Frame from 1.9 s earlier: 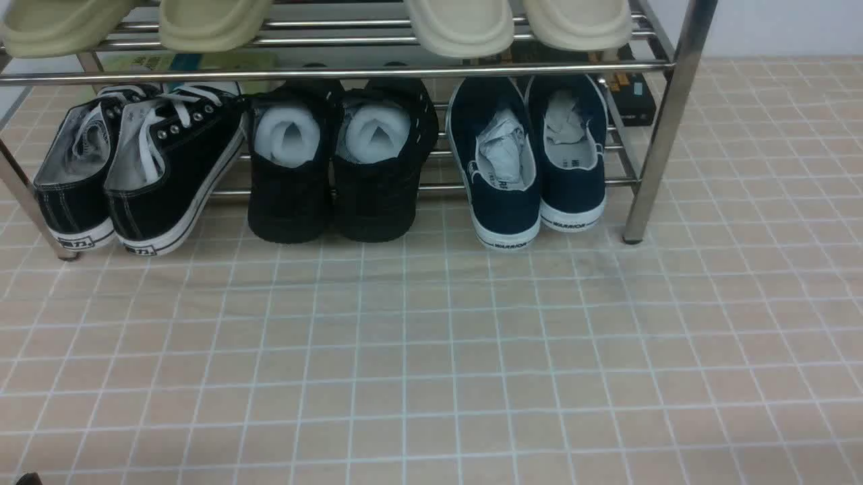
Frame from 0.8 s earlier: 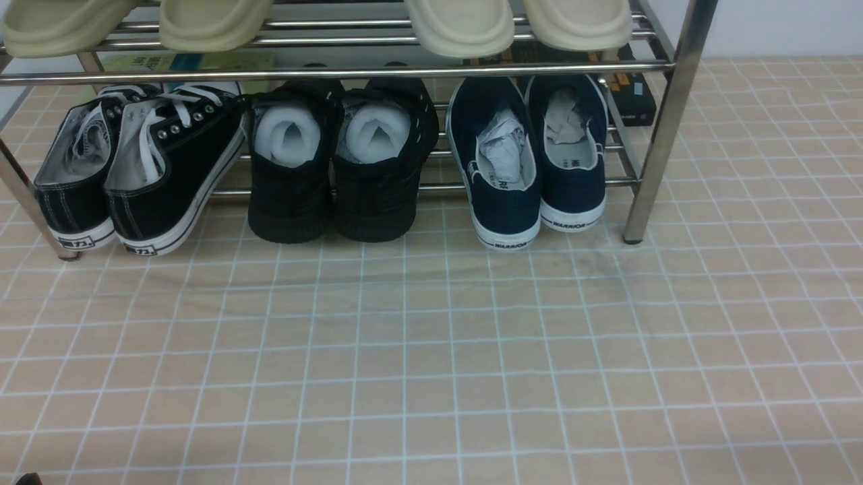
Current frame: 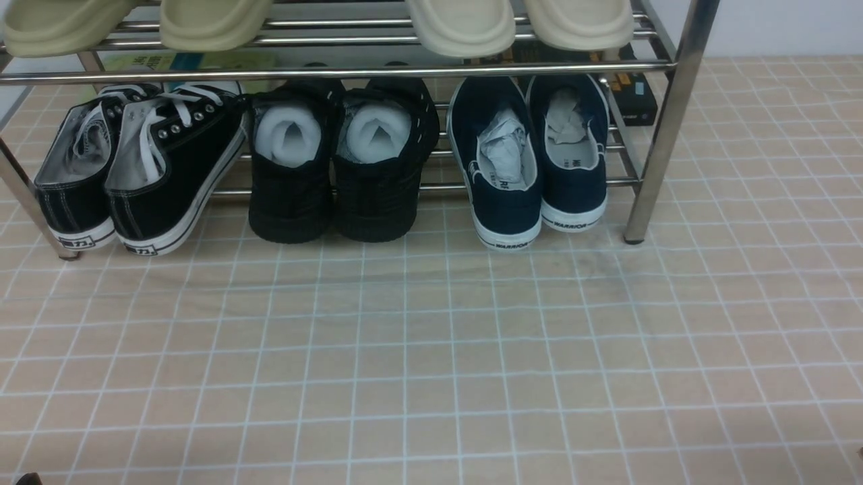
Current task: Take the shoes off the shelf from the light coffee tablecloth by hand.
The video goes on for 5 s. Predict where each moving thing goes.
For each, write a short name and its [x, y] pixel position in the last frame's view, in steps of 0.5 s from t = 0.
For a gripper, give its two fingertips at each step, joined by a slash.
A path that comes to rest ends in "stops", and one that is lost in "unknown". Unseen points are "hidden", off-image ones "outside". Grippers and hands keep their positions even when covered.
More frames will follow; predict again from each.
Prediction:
navy slip-on shoe: [494, 162] [494, 162] [494, 162] [494, 162] [494, 162] [505, 167] [557, 181] [610, 195] [578, 354] [512, 331] [479, 317]
robot's right gripper: outside outside [640, 336]/[644, 337] [513, 193]/[536, 185] [463, 177]/[503, 163] [467, 190]/[475, 188] [505, 169]/[510, 168] [595, 188]/[600, 185] [567, 352]/[572, 348] [483, 335]/[489, 333] [451, 324]/[457, 322]

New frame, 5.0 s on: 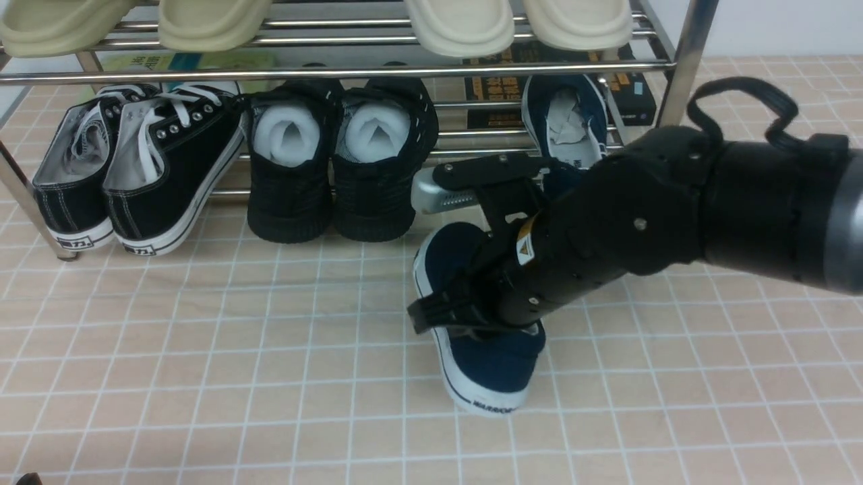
navy slip-on shoe: [479, 317] [473, 336] [471, 344] stops
navy slip-on shoe: [568, 150] [568, 150] [568, 150] [568, 150] [568, 150] [568, 150] [568, 150] [568, 150] [569, 154] [608, 161] [626, 236]
robot's right gripper: [451, 324]/[457, 322] [429, 328]/[459, 319] [449, 283]/[474, 270] [655, 233]/[655, 233] [635, 281]/[635, 281] [595, 228]/[597, 228] [539, 183]/[573, 172] [538, 152]/[580, 143] [529, 173]/[557, 166] [589, 165]/[593, 164] [610, 259]/[614, 257]

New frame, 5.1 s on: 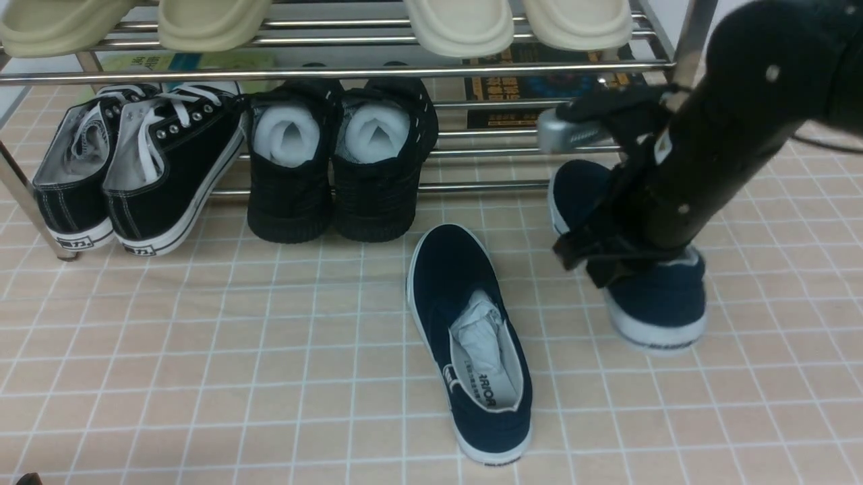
navy slip-on shoe: [628, 255] [619, 271] [594, 328] [580, 324] [569, 304] [563, 295] [563, 301] [563, 307] stops
robot's right gripper: [597, 276]/[601, 274] [582, 304]/[585, 303] [561, 348]/[565, 346] [580, 279]/[584, 277] [555, 295]/[558, 293] [565, 291]/[569, 288] [573, 280]/[578, 277] [558, 313]/[567, 308] [532, 359]/[557, 342] [713, 239]/[713, 239] [848, 316]/[848, 316]

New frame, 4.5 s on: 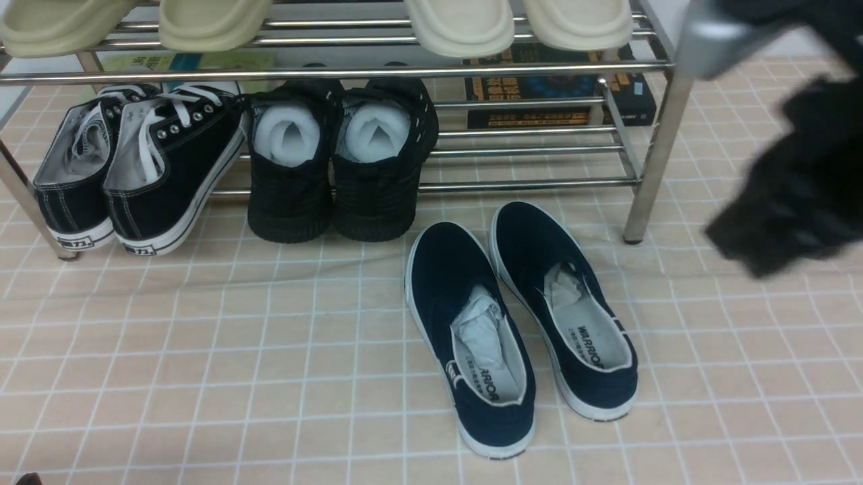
robot's right gripper: [713, 239]/[713, 239] [848, 316]/[848, 316] [848, 326]/[849, 325] [847, 326]/[849, 324] [851, 327]/[853, 324] [859, 426]/[862, 425] outside outside stops

